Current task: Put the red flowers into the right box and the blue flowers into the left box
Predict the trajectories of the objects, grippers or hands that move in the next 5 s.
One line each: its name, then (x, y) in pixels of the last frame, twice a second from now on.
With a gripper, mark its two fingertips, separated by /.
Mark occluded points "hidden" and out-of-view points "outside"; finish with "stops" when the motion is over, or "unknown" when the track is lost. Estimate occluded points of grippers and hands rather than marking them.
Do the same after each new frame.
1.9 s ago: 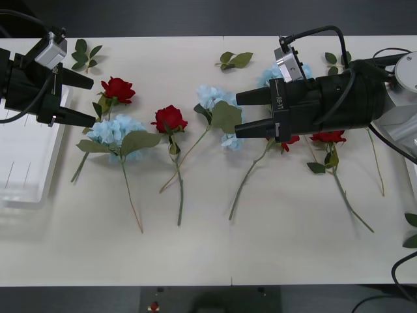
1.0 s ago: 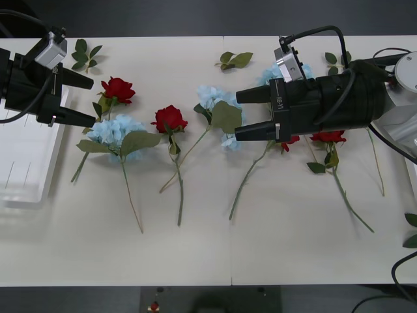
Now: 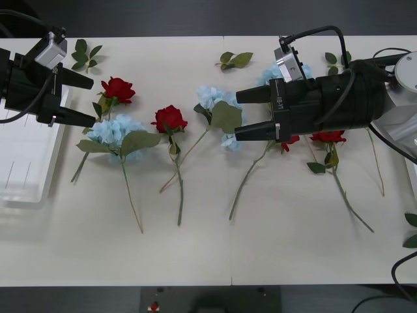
robot's left gripper: (93, 119)/(92, 86) (93, 117)/(92, 84) (103, 108)/(98, 73) (92, 99)/(70, 77) (97, 93)/(66, 75) (104, 103)/(75, 91) (115, 116)/(86, 104) (117, 123)/(88, 114) (123, 130)/(94, 122) (116, 129)/(103, 127) (110, 126)/(110, 126)
robot's right gripper: (234, 130)/(236, 98) (229, 144)/(231, 114) (255, 117)/(267, 113) (325, 115)/(357, 109) (365, 119)/(399, 103) (359, 132)/(392, 117) (352, 132)/(384, 118) (357, 139)/(389, 123) (354, 139)/(370, 131) (360, 136)/(361, 136) (361, 128)/(361, 128)

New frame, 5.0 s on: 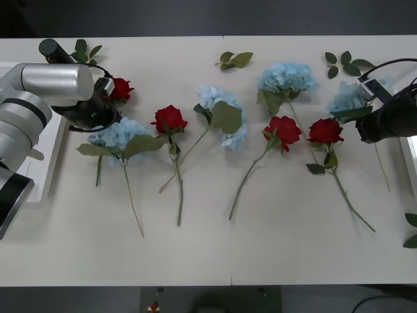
blue hydrangea flower: (360, 116) (335, 90) (309, 52) (284, 37) (261, 28) (247, 24) (238, 22) (234, 21) (234, 21) (235, 22) (228, 22)
red rose: (111, 114) (122, 102) (121, 108) stops
blue hydrangea flower: (123, 154) (132, 151) stops
robot's left gripper: (110, 126)/(110, 126) (115, 111)/(115, 111) (122, 112)/(112, 111) (138, 99)/(112, 96) (133, 88)/(116, 85) (135, 88)/(135, 88) (171, 109)/(179, 106) (199, 110)/(201, 107) (210, 116)/(210, 115) (210, 115)/(210, 115) (205, 112)/(205, 112)
robot's right gripper: (361, 128)/(361, 128) (325, 109)/(325, 109) (290, 79)/(290, 79) (261, 62)/(261, 62) (236, 49)/(236, 49) (211, 39)/(211, 39) (209, 41)/(209, 41) (209, 41)/(209, 41) (209, 40)/(209, 40) (209, 39)/(210, 39) (209, 36)/(212, 37)

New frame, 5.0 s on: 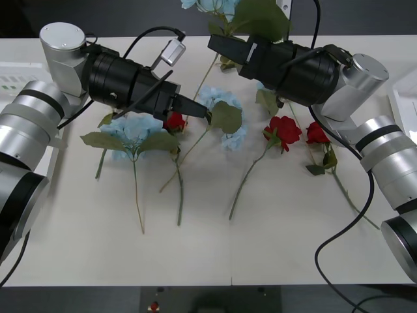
blue hydrangea flower: (228, 22) (184, 18) (94, 12) (21, 14) (14, 43) (8, 72) (10, 102) (14, 114) stops
robot's left gripper: (205, 112)/(205, 112) (154, 97)/(154, 97) (62, 74)/(62, 74) outside outside outside outside outside (38, 119)/(3, 114) (94, 109)/(60, 105) (122, 106)/(89, 107)
robot's right gripper: (209, 36)/(212, 37) (206, 51)/(210, 45) (231, 71)/(246, 71) (279, 115)/(301, 100) (319, 117)/(344, 100) (331, 143)/(356, 124) (335, 153)/(361, 135) (338, 160)/(364, 142) (324, 165)/(350, 148) (323, 164)/(344, 151) (331, 159)/(337, 155)

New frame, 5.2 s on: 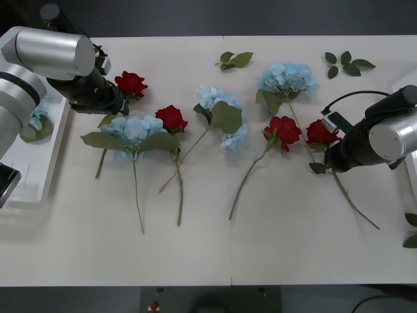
red rose: (121, 107) (121, 107) (121, 108) (121, 108) (125, 97) (128, 80) (132, 39) (153, 27) (172, 19) (188, 31) (194, 43)
red rose: (332, 159) (332, 161) (331, 163) (330, 164) (330, 164) (330, 164) (330, 164) (332, 162) (363, 119) (416, 64) hidden
robot's left gripper: (126, 112)/(93, 110) (135, 120)/(103, 116) (139, 126)/(108, 122) (139, 129)/(110, 126) (126, 128)/(123, 127) (123, 99)/(123, 99) (131, 62)/(131, 62) (157, 47)/(157, 48) (178, 38)/(178, 38) (190, 58)/(190, 58) (198, 73)/(198, 73)
robot's right gripper: (332, 158)/(335, 156) (333, 159)/(333, 159) (319, 164)/(340, 151) (315, 166)/(340, 152) (319, 163)/(344, 150) (321, 163)/(346, 149) (323, 162)/(333, 156) (328, 159)/(328, 159) (360, 116)/(360, 116) outside outside

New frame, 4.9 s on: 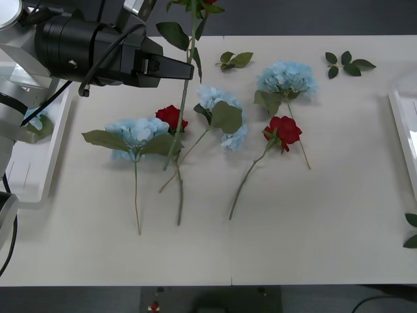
red rose: (190, 43) (210, 44) (218, 53) stops
robot's left gripper: (191, 71)/(191, 71) (212, 76)/(212, 76) (218, 84)/(218, 84) stops
robot's right gripper: outside outside outside outside (388, 113)/outside (333, 118)/(348, 109) (303, 117)/(301, 110) (282, 145)/(270, 134) (231, 155)/(226, 139) (178, 151)/(182, 136) (159, 139)/(164, 132)

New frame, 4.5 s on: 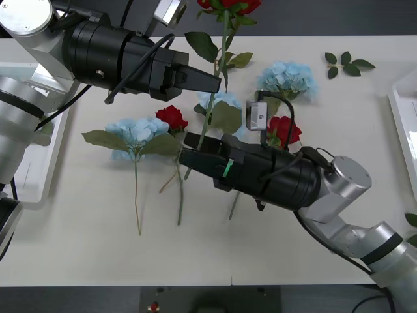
red rose: (218, 53) (219, 54) (219, 55) (218, 51) (240, 49) (316, 48) (393, 62) hidden hidden hidden (415, 116)
robot's left gripper: (219, 84)/(219, 84) (219, 84)/(219, 84) (219, 84)/(219, 84) (216, 87)/(221, 82) (215, 90)/(220, 85) (197, 93)/(196, 81) (166, 130)/(154, 118) (154, 148)/(128, 145) (136, 162)/(104, 158) (133, 178)/(101, 171) (148, 178)/(116, 171)
robot's right gripper: (178, 151)/(182, 136) (159, 139)/(164, 132) (162, 134)/(163, 134) (162, 131)/(163, 131) (187, 130)/(188, 130) (289, 121)/(289, 121) (391, 132)/(391, 132) outside outside outside outside

